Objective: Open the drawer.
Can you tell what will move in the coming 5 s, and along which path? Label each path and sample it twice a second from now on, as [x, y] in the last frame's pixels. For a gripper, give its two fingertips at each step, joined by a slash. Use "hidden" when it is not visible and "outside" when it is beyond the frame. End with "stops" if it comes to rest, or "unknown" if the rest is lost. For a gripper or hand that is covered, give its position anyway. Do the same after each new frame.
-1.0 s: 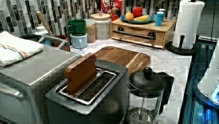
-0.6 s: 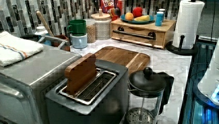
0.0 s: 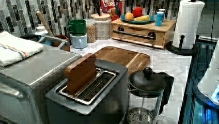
robot gripper: [100, 16]/[108, 12] [103, 15]/[116, 10] [108, 16]/[117, 11] [113, 16]/[119, 13] [115, 19]/[122, 15] [120, 26]/[126, 20] [121, 32]/[128, 26] [123, 37]/[129, 30] [125, 41]/[130, 35] [126, 43]/[132, 37] [125, 45]/[131, 39]

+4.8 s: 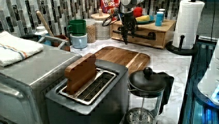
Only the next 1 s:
wooden drawer with black handle: [137, 36] [135, 37] [134, 38]
robot gripper: [126, 45]/[133, 38] [122, 47]/[129, 40] [118, 49]/[125, 43]

